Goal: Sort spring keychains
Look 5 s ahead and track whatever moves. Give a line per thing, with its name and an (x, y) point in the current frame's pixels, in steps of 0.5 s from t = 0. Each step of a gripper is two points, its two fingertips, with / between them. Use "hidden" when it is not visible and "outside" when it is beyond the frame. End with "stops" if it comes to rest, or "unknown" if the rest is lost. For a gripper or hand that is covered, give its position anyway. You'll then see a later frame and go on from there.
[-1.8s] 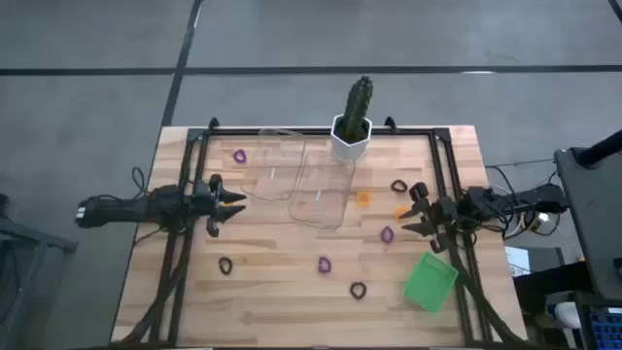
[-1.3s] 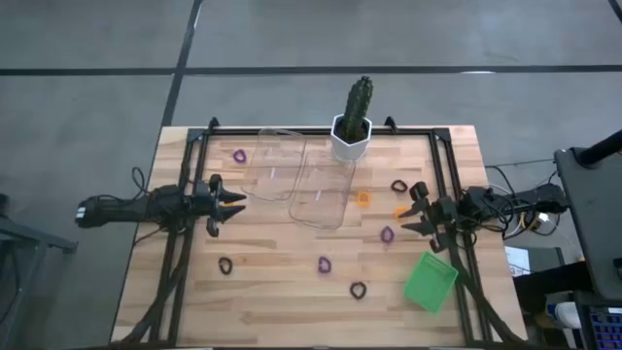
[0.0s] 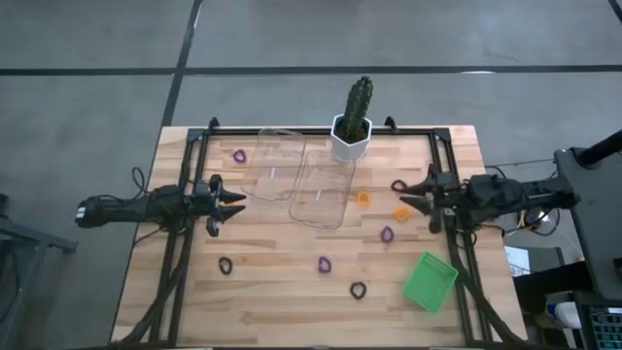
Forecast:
black spring keychain: (398, 186) (398, 186) hidden hidden hidden hidden (398, 186) (398, 186) (399, 187) (392, 189) (380, 191)
robot's right gripper: (398, 197)/(399, 192) (395, 186)/(399, 181) (397, 185)/(408, 179) (396, 184)/(411, 180) (394, 192)/(408, 187) (396, 184)/(410, 181) (402, 187)/(418, 187) (401, 189)/(413, 190) (404, 189)/(406, 189) (397, 189)/(397, 189) (376, 188)/(376, 188)

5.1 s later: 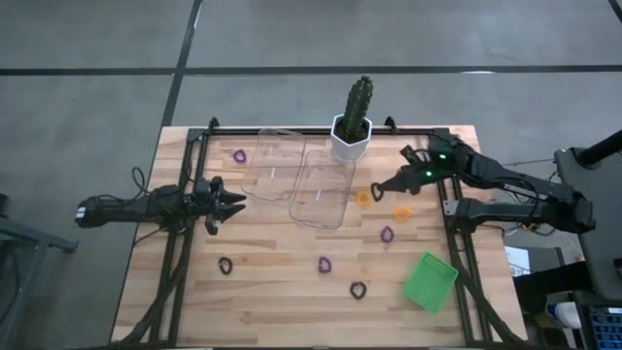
black spring keychain: (377, 192) (402, 209) hidden hidden hidden hidden hidden hidden hidden (429, 273) (429, 273)
robot's right gripper: (376, 188)/(376, 188) (394, 198)/(394, 198) (399, 250)/(399, 250) (444, 273)/(444, 273) (437, 273)/(437, 273) (436, 272)/(436, 272) (435, 273)/(440, 270) (408, 263)/(413, 258) (402, 232)/(407, 229) (403, 214)/(411, 210) (411, 210)/(423, 207)

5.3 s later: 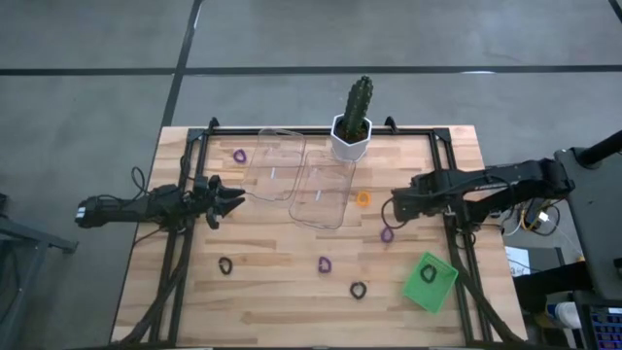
black spring keychain: (358, 290) (358, 290) (358, 290) (358, 290) (358, 290) (358, 290) hidden hidden hidden hidden (325, 293)
robot's right gripper: (415, 213)/(428, 210) (398, 211)/(411, 210) (397, 206)/(409, 205) (362, 233)/(368, 226) (376, 268)/(377, 257) (367, 283)/(367, 271) (360, 292)/(361, 278) (359, 294)/(361, 281) (357, 288)/(360, 278) (357, 281)/(357, 280) (331, 290)/(331, 290)

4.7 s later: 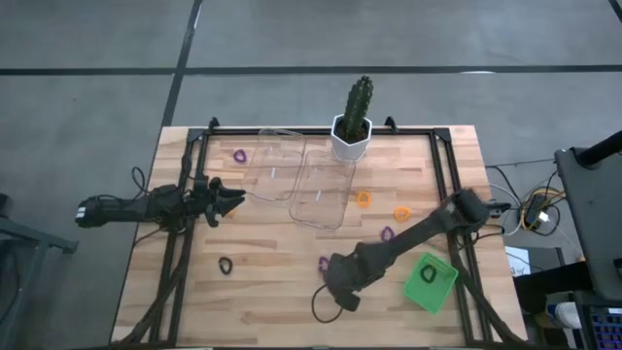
black spring keychain: hidden (325, 293) (338, 311) hidden hidden hidden hidden hidden hidden hidden hidden
robot's left gripper: (245, 194)/(245, 200) (245, 194)/(245, 200) (245, 195)/(245, 200) (245, 194)/(245, 200) (245, 194)/(245, 200) (245, 194)/(245, 200) (245, 194)/(245, 200) (245, 195)/(245, 200) (245, 195)/(245, 200) (238, 185)/(236, 191) (199, 176)/(190, 182)
robot's right gripper: (350, 282)/(350, 282) (323, 284)/(323, 284) (334, 301)/(334, 301) (328, 287)/(328, 287) (368, 269)/(368, 269) (421, 281)/(421, 281) (437, 283)/(437, 283) (435, 287)/(435, 287) (431, 289)/(438, 287) (415, 277)/(422, 275) (410, 272)/(416, 271)

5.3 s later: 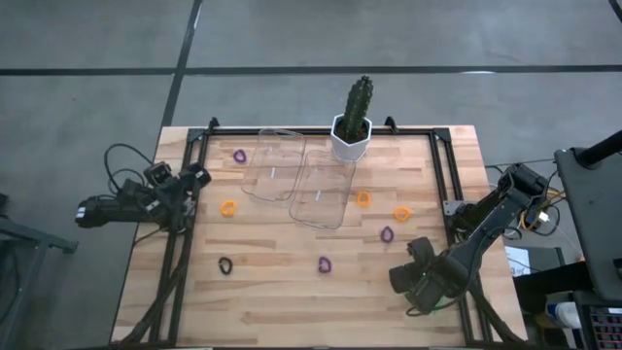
robot's left gripper: (200, 176)/(190, 182) (230, 192)/(224, 199) (229, 217)/(230, 223) (225, 223)/(230, 228) (228, 235)/(234, 241) (230, 242)/(237, 247) (225, 247)/(232, 253) (226, 245)/(233, 250) (215, 257)/(223, 262) (219, 258)/(227, 263) (224, 259)/(231, 264)
robot's right gripper: (409, 273)/(416, 271) (409, 274)/(414, 273) (394, 260)/(399, 258) (388, 218)/(391, 216) (407, 191)/(408, 188) (399, 222)/(398, 218) (412, 218)/(411, 214) (408, 222)/(407, 219) (409, 221)/(407, 218) stops

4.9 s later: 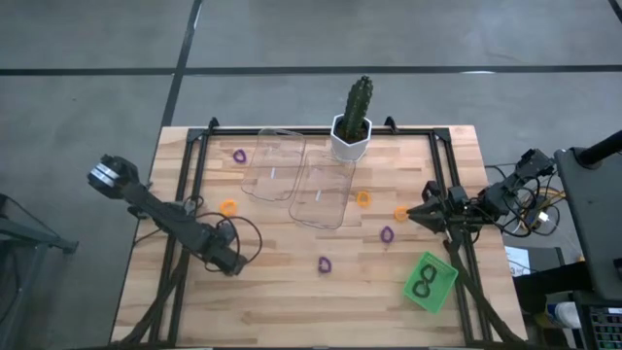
black spring keychain: hidden hidden hidden hidden hidden hidden (347, 206) (361, 202) (362, 199) (362, 195) (361, 193)
robot's left gripper: (223, 258)/(230, 263) (224, 260)/(231, 265) (220, 264)/(225, 268) (228, 266)/(228, 266) (259, 260)/(259, 260) (303, 218)/(303, 219) (338, 196)/(338, 197) (362, 190)/(362, 191) (361, 189)/(361, 189) (359, 182)/(360, 183) (359, 181)/(359, 181)
robot's right gripper: (408, 217)/(406, 214) (408, 217)/(407, 213) (408, 217)/(407, 213) (408, 217)/(407, 213) (408, 217)/(407, 213) (409, 214)/(407, 211) (404, 216)/(403, 213) (394, 225)/(393, 220) (385, 215)/(387, 203) (364, 207)/(371, 195) (358, 202)/(366, 190)

